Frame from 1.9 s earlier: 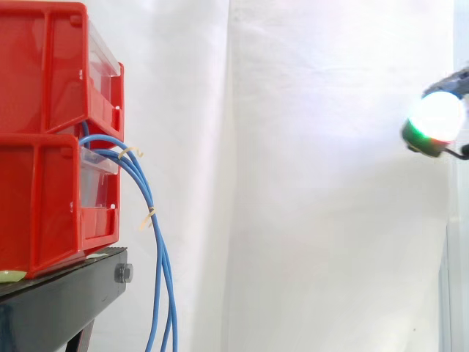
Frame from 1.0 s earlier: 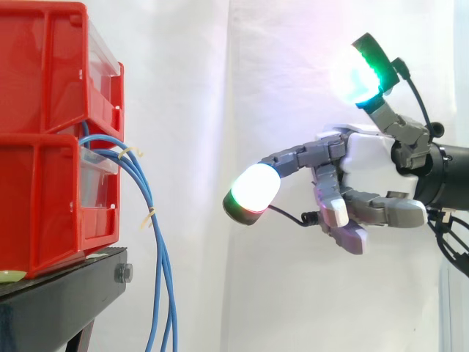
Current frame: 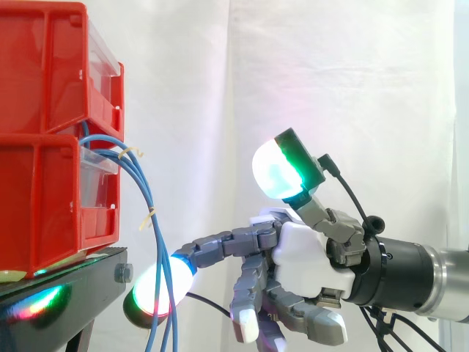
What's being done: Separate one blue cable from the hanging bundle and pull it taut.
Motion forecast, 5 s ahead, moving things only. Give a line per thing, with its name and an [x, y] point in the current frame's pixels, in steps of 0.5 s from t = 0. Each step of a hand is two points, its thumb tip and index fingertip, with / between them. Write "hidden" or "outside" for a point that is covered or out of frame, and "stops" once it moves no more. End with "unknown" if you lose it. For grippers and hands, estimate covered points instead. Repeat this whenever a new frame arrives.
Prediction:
blue cable: [155, 216] [155, 216] [158, 216] [164, 215] [177, 211] [199, 200] [223, 184] [215, 187] stops
blue cable: [159, 232] [159, 232] [162, 231] [169, 229] [184, 223] [209, 209] [238, 191] [232, 193] stops
blue cable: [158, 235] [158, 235] [161, 235] [170, 233] [185, 228] [209, 213] [235, 192] [229, 194] stops
robot hand with glowing fingertips: [271, 163]/[155, 296] [259, 147]/[134, 289] [253, 138]/[128, 286] [255, 127]/[136, 276] [259, 109]/[151, 257] [255, 106]/[175, 231] [244, 114]/[204, 204] [248, 119]/[202, 208] [245, 136]/[203, 210] [237, 160]/[207, 210] [235, 173]/[207, 210]

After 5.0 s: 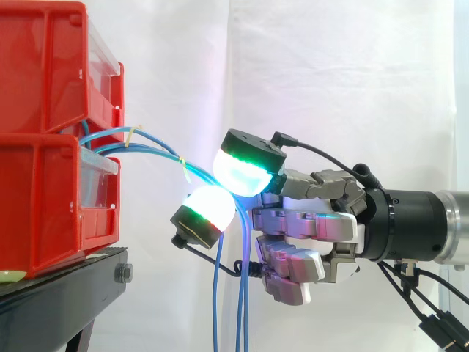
blue cable: [213, 185] [199, 194] [200, 194] [205, 203] [222, 203] [229, 192] [226, 189] [220, 193] stops
blue cable: [229, 192] [218, 205] [218, 205] [224, 213] [241, 213] [249, 202] [245, 198] [240, 207] [240, 208] [243, 207] [238, 212]
blue cable: [226, 194] [216, 206] [216, 207] [222, 214] [239, 214] [247, 203] [243, 199] [239, 208] [234, 211] [232, 211] [228, 214]
robot hand with glowing fingertips: [235, 173]/[207, 210] [226, 190]/[197, 220] [225, 193]/[197, 223] [240, 206]/[214, 237] [263, 204]/[238, 241] [271, 183]/[245, 232] [258, 181]/[238, 225] [255, 197]/[234, 227] [260, 191]/[234, 229] [254, 165]/[235, 229] [254, 194]/[235, 231]

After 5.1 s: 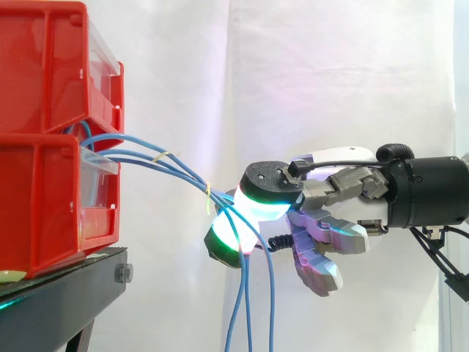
blue cable: [221, 194] [232, 178] [231, 178] [227, 188] [227, 194] [236, 182] [242, 172] [241, 172] [241, 179] [241, 181] [248, 177]
blue cable: [237, 213] [240, 200] [236, 203] [225, 212] [209, 220] [194, 223] [182, 225] stops
blue cable: [227, 214] [231, 202] [224, 206] [214, 215] [202, 225] [190, 228] [180, 231] stops
robot hand with glowing fingertips: [256, 204]/[234, 231] [278, 187]/[239, 208] [256, 156]/[238, 208] [251, 167]/[240, 216] [258, 189]/[245, 222] [266, 184]/[253, 217] [272, 178]/[260, 212] [270, 169]/[261, 212] [280, 189]/[263, 218] [286, 204]/[262, 221] [293, 207]/[268, 214]

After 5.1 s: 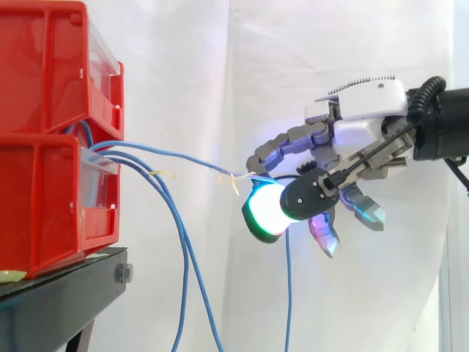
blue cable: [249, 176] [293, 150] [308, 137] [316, 138] [333, 148] [344, 185] [337, 185] [306, 172] [278, 174] [278, 169] [278, 157]
robot hand with glowing fingertips: [295, 207]/[270, 213] [337, 184]/[309, 186] [358, 170]/[328, 167] [376, 170]/[343, 171] [403, 178]/[368, 190] [432, 203]/[397, 219] [437, 206]/[403, 221] [443, 198]/[413, 218] [457, 204]/[429, 227] [459, 197]/[432, 222] [462, 186]/[435, 214]

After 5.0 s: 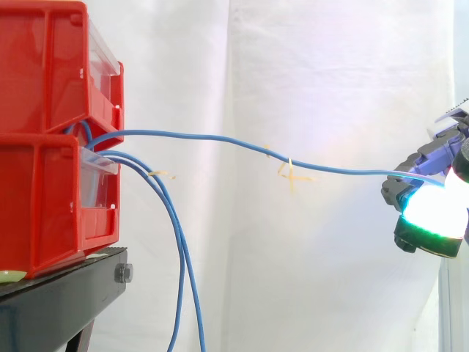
blue cable: [278, 157] [279, 160] [280, 164] [278, 170] [284, 168] [313, 160] [330, 154] stops
robot hand with glowing fingertips: [462, 186]/[435, 214] [454, 172]/[436, 216] [450, 166]/[437, 218] [454, 183]/[437, 221] [452, 180]/[433, 217] [441, 161]/[416, 198] [433, 149]/[405, 184] stops

